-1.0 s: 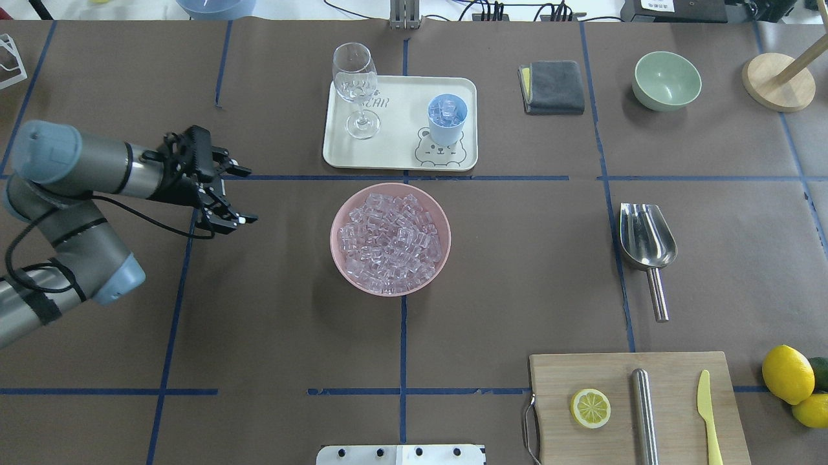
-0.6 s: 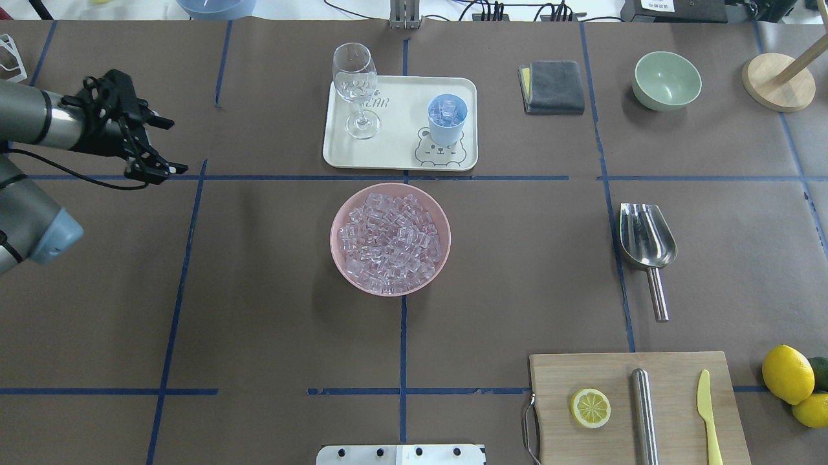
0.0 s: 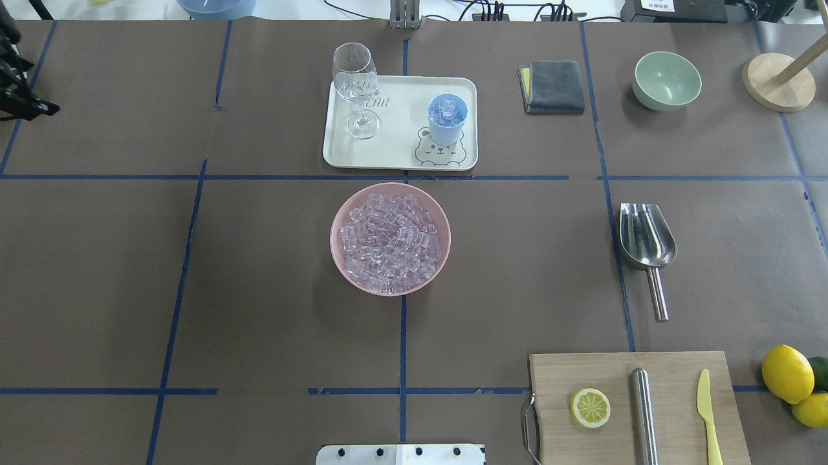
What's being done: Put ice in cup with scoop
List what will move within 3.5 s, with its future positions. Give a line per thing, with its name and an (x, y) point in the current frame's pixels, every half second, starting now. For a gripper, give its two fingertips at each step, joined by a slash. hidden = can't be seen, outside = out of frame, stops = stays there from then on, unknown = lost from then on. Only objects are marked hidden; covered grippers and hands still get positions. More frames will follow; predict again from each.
robot's left gripper: (26, 71)/(50, 111) outside outside outside outside outside stops

